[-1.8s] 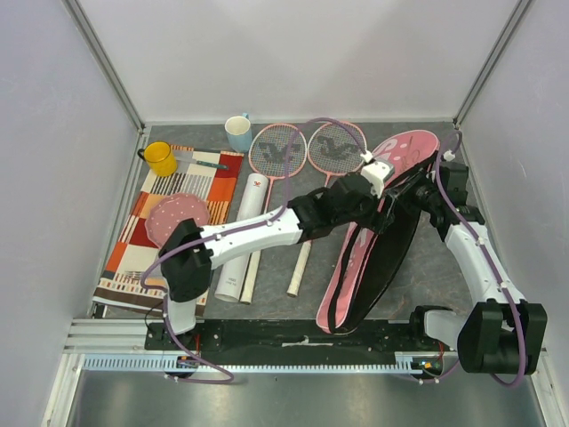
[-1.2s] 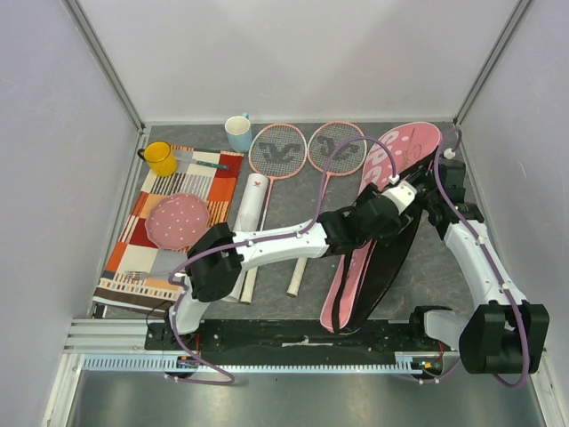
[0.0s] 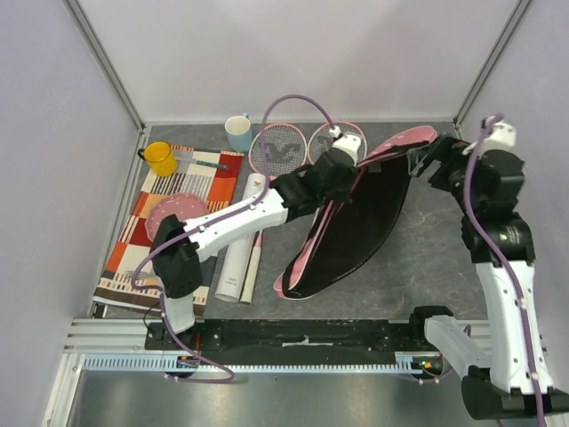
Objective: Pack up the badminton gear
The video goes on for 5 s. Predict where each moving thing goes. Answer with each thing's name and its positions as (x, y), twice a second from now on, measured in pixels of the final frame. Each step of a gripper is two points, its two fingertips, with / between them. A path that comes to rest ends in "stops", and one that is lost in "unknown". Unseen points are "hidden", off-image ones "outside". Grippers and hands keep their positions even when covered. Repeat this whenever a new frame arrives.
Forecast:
pink and black racket bag: (356, 213) (303, 187) (252, 185) (245, 191) (241, 193) (246, 197) (267, 200) (296, 184) (309, 191) (314, 201) (316, 208)
pink badminton racket: (318, 208) (318, 208) (318, 208) (318, 208) (318, 208) (321, 210) (349, 190) (368, 198) (365, 229) (352, 233) (334, 213)
robot's left gripper: (350, 187)/(350, 187) (292, 158)/(292, 158) (228, 168)/(229, 168) (220, 174)/(220, 174) (217, 177)/(217, 177) (218, 180)/(219, 180) (254, 177)/(254, 177) (279, 162)/(280, 162) (299, 172)/(299, 172) (308, 177)/(309, 177) (319, 196)/(319, 196)
robot's right gripper: (412, 151)/(442, 161) (396, 155)/(423, 166) (321, 205)/(329, 207) (308, 205)/(315, 207) (317, 208)/(324, 209) (320, 209)/(320, 209) (343, 196)/(343, 196) (367, 202)/(367, 202) (369, 232)/(369, 232) (353, 240)/(353, 240) (327, 200)/(327, 200)

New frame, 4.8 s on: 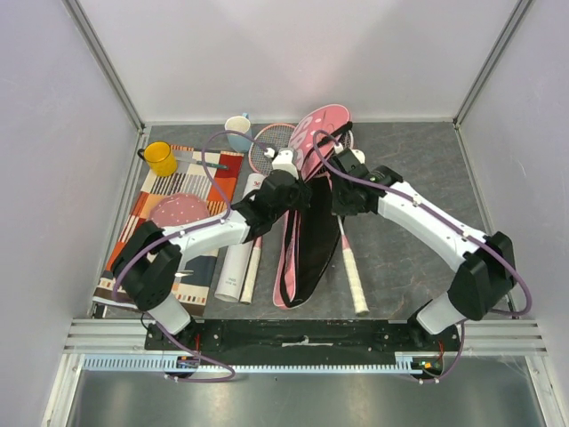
pink and black racket bag: (314, 206) (320, 209) (326, 212) (331, 217) (336, 226) (339, 232) (339, 228) (336, 216) (329, 216) (331, 212) (334, 201)
pink badminton racket: (340, 218) (331, 213) (326, 212) (333, 220) (341, 232) (347, 242) (345, 235) (334, 212) (325, 212) (326, 209) (326, 196)
robot's left gripper: (311, 191)/(311, 191) (322, 197)/(322, 197) (323, 202)/(324, 202) (323, 203)/(323, 203) (328, 208)/(328, 208) (333, 217)/(333, 217) (334, 218)/(334, 218) (324, 217)/(324, 217) (316, 211)/(316, 211) (314, 219)/(314, 219) (317, 186)/(317, 186)
robot's right gripper: (339, 212)/(339, 212) (328, 204)/(328, 204) (328, 205)/(328, 205) (325, 203)/(327, 204) (334, 204)/(354, 205) (368, 227)/(387, 234) (347, 257)/(349, 257) (348, 212)/(348, 212) (352, 227)/(352, 227) (350, 211)/(363, 211) (373, 187)/(390, 189)

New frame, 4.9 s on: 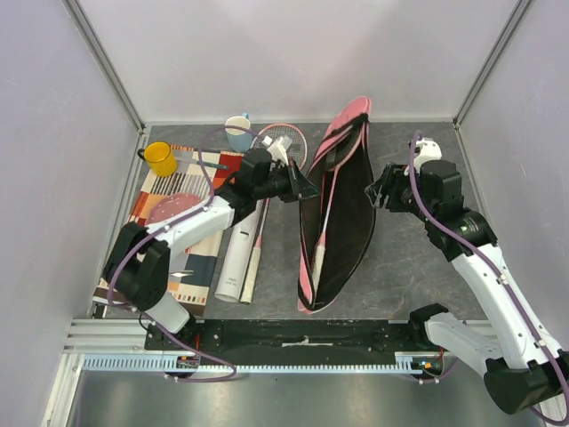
pink and black racket bag: (336, 205) (286, 154) (244, 139) (228, 142) (222, 143) (222, 144) (220, 145) (227, 151) (261, 175) (273, 192) (276, 198)
pink badminton racket: (330, 200) (273, 148) (229, 138) (211, 143) (204, 145) (203, 146) (201, 146) (210, 153) (247, 176) (262, 192) (266, 197)
pink badminton racket: (265, 213) (265, 213) (265, 213) (265, 213) (265, 213) (262, 212) (257, 210) (288, 213) (330, 216) (340, 215) (359, 212)
white shuttlecock tube: (242, 238) (242, 238) (242, 238) (242, 238) (242, 238) (237, 236) (229, 234) (236, 236) (242, 238) (236, 236) (235, 236)
robot's left gripper: (320, 191)/(320, 191) (267, 135)/(267, 135) (219, 138)/(219, 138) (208, 145)/(208, 145) (203, 148)/(203, 148) (202, 149)/(202, 149) (201, 150)/(201, 150) (204, 154)/(204, 154) (251, 167)/(251, 167) (254, 195)/(254, 195) (260, 191)/(260, 191)
robot's right gripper: (368, 189)/(387, 190) (374, 184)/(389, 190) (284, 219)/(291, 222) (266, 225)/(270, 227) (263, 220)/(266, 221) (263, 219)/(265, 221) (257, 217)/(257, 217) (273, 219)/(273, 219) (339, 226)/(345, 226) (341, 226)/(347, 225) (362, 228)/(362, 228)

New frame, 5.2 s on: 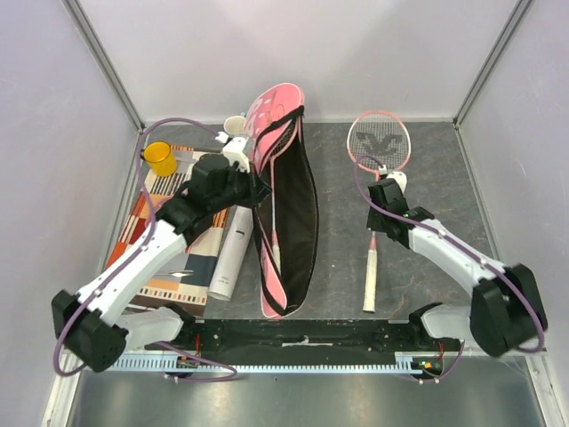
pink and black racket bag: (283, 201) (308, 196) (314, 193) (316, 191) (318, 191) (319, 193) (319, 206) (310, 208) (325, 214) (335, 217) (336, 216)
pink badminton racket: (273, 199) (299, 193) (306, 191) (308, 189) (310, 189) (311, 191) (312, 204) (306, 206) (318, 212) (329, 213) (331, 213)
pink badminton racket: (374, 212) (375, 221) (381, 233) (387, 241) (385, 239) (368, 231) (337, 212) (316, 204) (324, 212) (332, 214) (334, 214)
robot's left gripper: (271, 188)/(271, 188) (303, 182)/(303, 182) (309, 182)/(309, 182) (308, 179)/(308, 179) (312, 180)/(312, 180) (313, 181)/(313, 181) (319, 193)/(319, 193) (312, 195)/(312, 195) (320, 200)/(320, 200) (325, 201)/(325, 201) (326, 199)/(326, 199)
robot's right gripper: (375, 221)/(375, 221) (377, 222)/(377, 222) (379, 240)/(379, 240) (389, 239)/(389, 239) (388, 241)/(388, 241) (370, 233)/(370, 233) (333, 212)/(333, 212) (311, 201)/(311, 201) (320, 208)/(336, 209) (351, 228)/(373, 233) (342, 249)/(352, 255)

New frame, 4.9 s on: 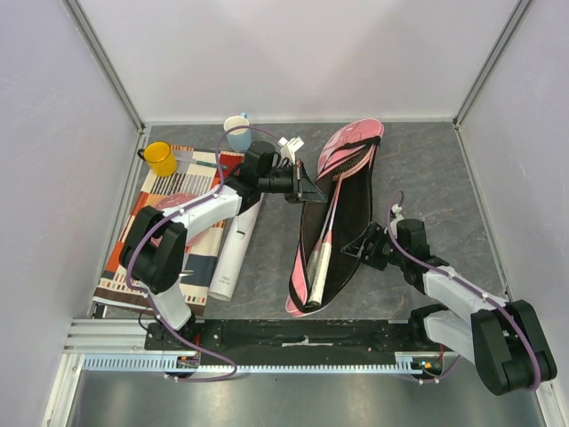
pink and black racket bag: (336, 217) (336, 206) (328, 212) (326, 212) (327, 213) stops
pink badminton racket: (331, 214) (338, 205) (325, 210) stops
robot's left gripper: (326, 199)/(326, 199) (317, 202)/(317, 202) (311, 213)/(311, 213) stops
robot's right gripper: (342, 250)/(355, 257) (352, 220)/(352, 220) (348, 235)/(349, 235) (335, 231)/(347, 231) (348, 153)/(361, 157) (364, 131)/(367, 136) (361, 123)/(363, 127) (360, 124)/(360, 127) (358, 127)/(359, 130) (358, 125)/(358, 127) (357, 132)/(360, 137)

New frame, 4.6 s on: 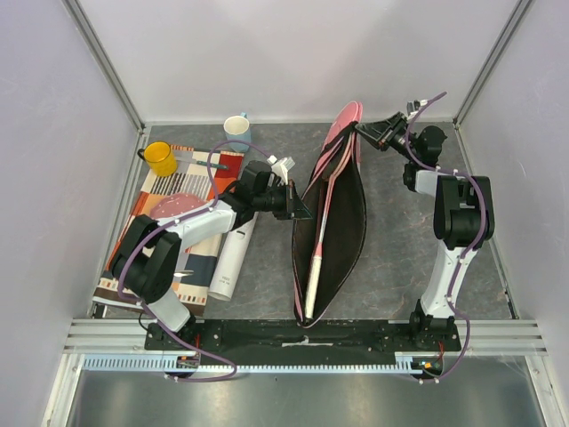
pink and black racket bag: (330, 214) (329, 216) (328, 217) (327, 218) (324, 220) (321, 221) stops
robot's left gripper: (312, 216)/(312, 216) (312, 216)/(312, 216) (313, 217)/(313, 217) (315, 220)/(315, 220) (321, 227)/(341, 236) (319, 226)/(326, 230) (316, 230)/(316, 230) stops
robot's right gripper: (357, 127)/(357, 129) (357, 135)/(368, 142) (358, 209)/(378, 212) (346, 214)/(346, 214) (334, 207)/(334, 207) (327, 202)/(327, 202) (355, 162)/(370, 172) (380, 145)/(385, 151) (379, 138)/(379, 143) (378, 142)/(377, 144) (377, 143)/(377, 143)

